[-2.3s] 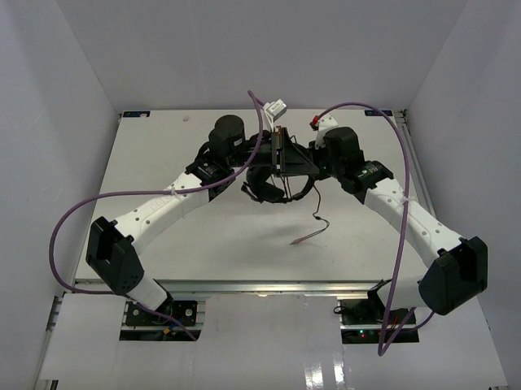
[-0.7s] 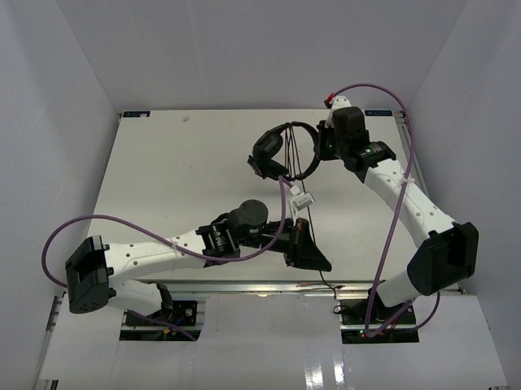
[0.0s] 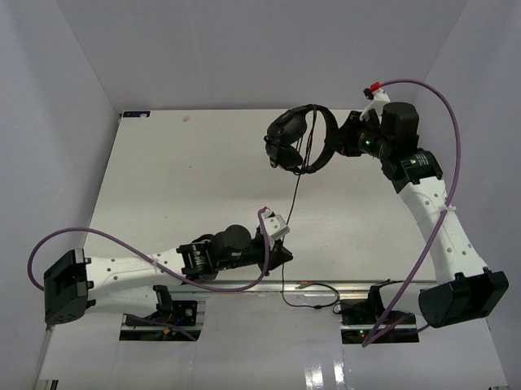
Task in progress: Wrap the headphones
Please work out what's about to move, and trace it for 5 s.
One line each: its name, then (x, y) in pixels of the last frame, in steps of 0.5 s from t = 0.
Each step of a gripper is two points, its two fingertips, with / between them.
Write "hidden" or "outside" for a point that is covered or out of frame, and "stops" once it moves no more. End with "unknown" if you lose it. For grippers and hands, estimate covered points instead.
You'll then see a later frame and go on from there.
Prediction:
black wired headphones: (300, 140) (303, 145) (306, 143) (307, 142) (309, 142) (309, 156) (310, 160) (311, 150) (311, 138) (312, 126) (311, 123)
robot's left gripper: (293, 256)/(293, 256) (288, 238)/(288, 238) (290, 237)/(291, 240) (289, 246)/(292, 250) (280, 259)/(281, 261) (269, 225)/(269, 225) (245, 179)/(245, 179) (243, 172)/(243, 172) (250, 192)/(250, 192) (246, 207)/(246, 207) (246, 218)/(246, 218)
robot's right gripper: (326, 139)/(327, 139) (326, 139)/(327, 139) (328, 138)/(329, 138) (330, 138)/(330, 137) (332, 137)/(332, 137) (326, 144)/(326, 143) (333, 144)/(333, 144) (336, 142)/(337, 141) (327, 125)/(328, 124) (338, 116)/(339, 116) (347, 114)/(347, 114)

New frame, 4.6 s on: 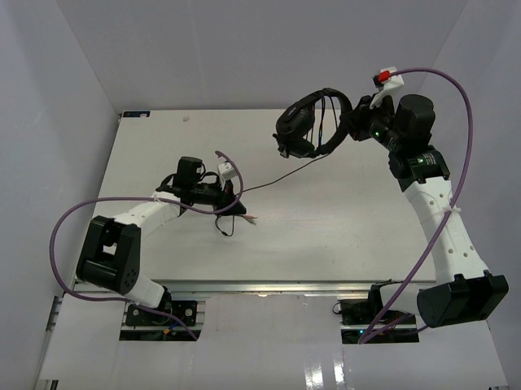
black wired headphones: (312, 124) (311, 123) (310, 133) (309, 163) (300, 203) (277, 217) (274, 195) (274, 181) (278, 167) (283, 153) (288, 147)
robot's left gripper: (246, 211)/(246, 211) (246, 218)/(246, 218) (248, 221)/(248, 221) (231, 193)/(231, 193) (233, 179)/(233, 179) (235, 164)/(235, 164) (236, 172)/(236, 172) (264, 179)/(264, 179) (292, 172)/(292, 172) (312, 195)/(317, 198) (291, 214)/(302, 223)
robot's right gripper: (342, 115)/(343, 115) (348, 114)/(349, 114) (334, 119)/(334, 119) (337, 139)/(337, 138) (317, 183)/(318, 182) (296, 184)/(296, 183) (295, 161)/(296, 160) (301, 152)/(302, 151) (310, 152)/(311, 151) (313, 146)/(314, 145) (318, 142)/(319, 141)

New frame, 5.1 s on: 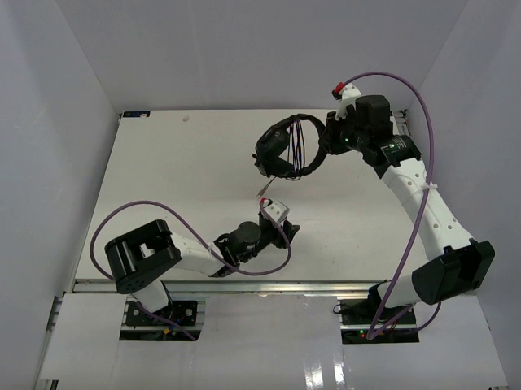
black wired headphones: (289, 146) (290, 151) (289, 155) (288, 160) (288, 166) (289, 166) (290, 168) (291, 170) (295, 189) (297, 199) (287, 218)
robot's left gripper: (287, 215)/(300, 225) (278, 214)/(297, 228) (295, 215)/(310, 236) (290, 207)/(308, 227) (296, 193)/(315, 211) (302, 208)/(317, 229) (309, 201)/(322, 217) (314, 212)/(314, 212) (277, 218)/(277, 218) (264, 211)/(264, 211) (257, 223)/(257, 223)
robot's right gripper: (319, 141)/(320, 140) (318, 142)/(319, 142) (317, 147)/(318, 146) (314, 151)/(315, 151) (313, 154)/(314, 154) (313, 154)/(314, 154) (313, 156)/(314, 155) (312, 157)/(313, 156) (316, 168)/(316, 167) (321, 171)/(322, 170) (309, 194)/(310, 193)

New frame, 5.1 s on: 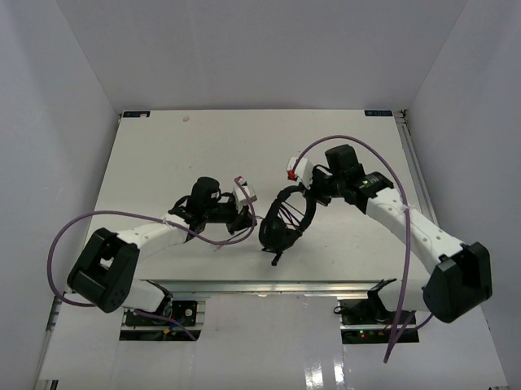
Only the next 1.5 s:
black wired headphones: (286, 221) (279, 202) stops
robot's left gripper: (256, 221)/(256, 221) (252, 199)/(253, 200) (230, 180)/(237, 184) (206, 171)/(226, 182)
robot's right gripper: (306, 194)/(306, 193) (293, 178)/(293, 177) (290, 181)/(294, 173) (309, 173)/(327, 156)

